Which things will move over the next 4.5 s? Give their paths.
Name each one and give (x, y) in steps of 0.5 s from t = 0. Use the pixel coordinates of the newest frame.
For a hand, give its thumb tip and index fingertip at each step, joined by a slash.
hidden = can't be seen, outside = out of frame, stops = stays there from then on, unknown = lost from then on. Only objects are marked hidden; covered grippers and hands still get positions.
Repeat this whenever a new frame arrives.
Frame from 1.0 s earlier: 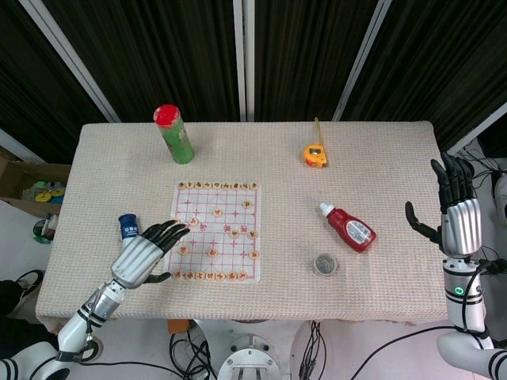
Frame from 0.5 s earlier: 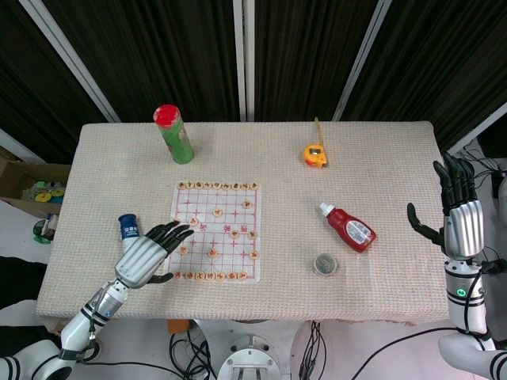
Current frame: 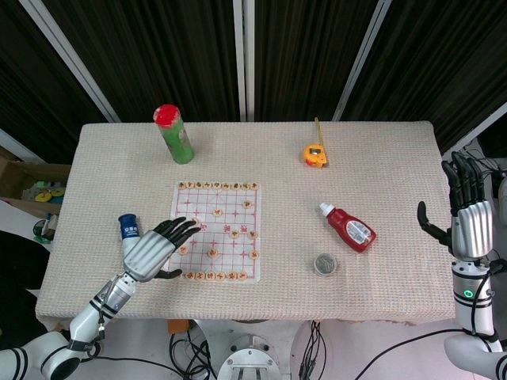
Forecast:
round wooden Chinese chess piece: (193, 222) hidden (193, 222) (193, 222) (193, 222) (193, 222) (193, 222) (188, 221) (183, 222) (183, 222)
left robot hand: (181, 272)/(200, 229) (193, 253)/(202, 221) (195, 238)/(203, 213) (190, 231)/(198, 212) (189, 229)/(196, 215) (191, 228)/(196, 217) (191, 227)/(196, 217) (186, 226)/(191, 216) (181, 226)/(186, 214) (181, 226)/(188, 211)
right robot hand: (421, 202)/(444, 162) (421, 203)/(444, 163) (425, 202)/(447, 163) (428, 202)/(449, 164) (430, 203)/(450, 166) (433, 203)/(449, 167) (435, 203)/(450, 168) (433, 204)/(450, 167) stops

